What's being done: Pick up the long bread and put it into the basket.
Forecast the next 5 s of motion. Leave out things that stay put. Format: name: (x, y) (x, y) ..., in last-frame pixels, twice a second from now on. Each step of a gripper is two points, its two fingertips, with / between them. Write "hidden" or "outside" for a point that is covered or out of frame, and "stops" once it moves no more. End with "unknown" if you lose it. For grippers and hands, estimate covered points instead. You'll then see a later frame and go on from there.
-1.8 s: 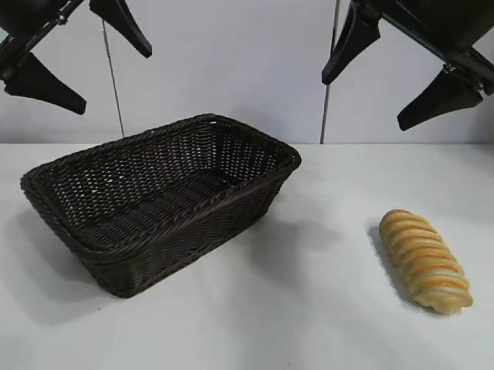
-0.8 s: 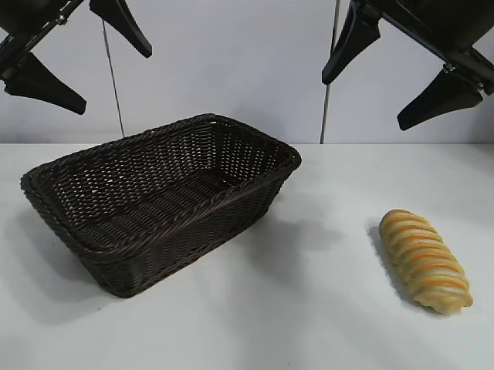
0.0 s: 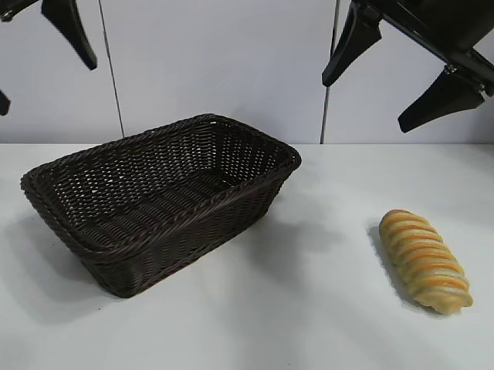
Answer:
dark wicker basket: (158, 199) (158, 199) (158, 199) (180, 198) (188, 186) (194, 183) (205, 210) stops
left gripper: (7, 111)/(94, 67) (26, 176)/(96, 138) (45, 241)/(97, 210) (57, 221)/(91, 219) (70, 185)/(94, 190) (85, 168)/(103, 173) (85, 195)/(129, 192) (45, 139)/(119, 128) outside outside outside

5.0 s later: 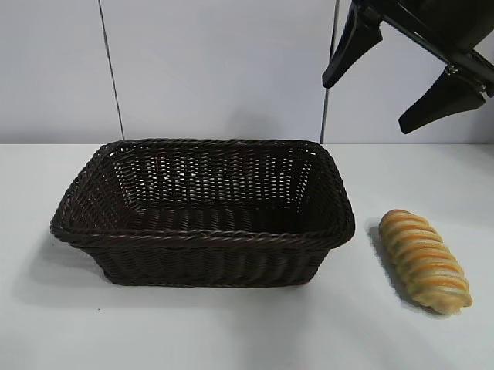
long ridged bread: (425, 261) (425, 261) (425, 261) (425, 261) (425, 261) (425, 261) (425, 261) (430, 252) (438, 195) (400, 105) (294, 114)
right gripper: (325, 85)/(402, 130) (325, 86)/(401, 130) (325, 87)/(401, 129) (357, 119)/(432, 147) (389, 152)/(462, 165) (421, 184)/(492, 183) (417, 228)/(473, 228) (421, 246)/(459, 246) (435, 186)/(460, 185) (398, 98)/(422, 95) (296, 114)/(313, 107)

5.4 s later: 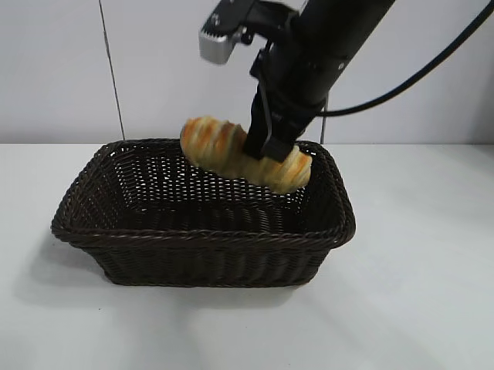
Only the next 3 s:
long ridged bread: (245, 155) (240, 180) (236, 206) (235, 216) stops
right gripper: (252, 156)/(267, 150) (230, 148)/(244, 139) (209, 140)/(221, 128) outside outside outside outside

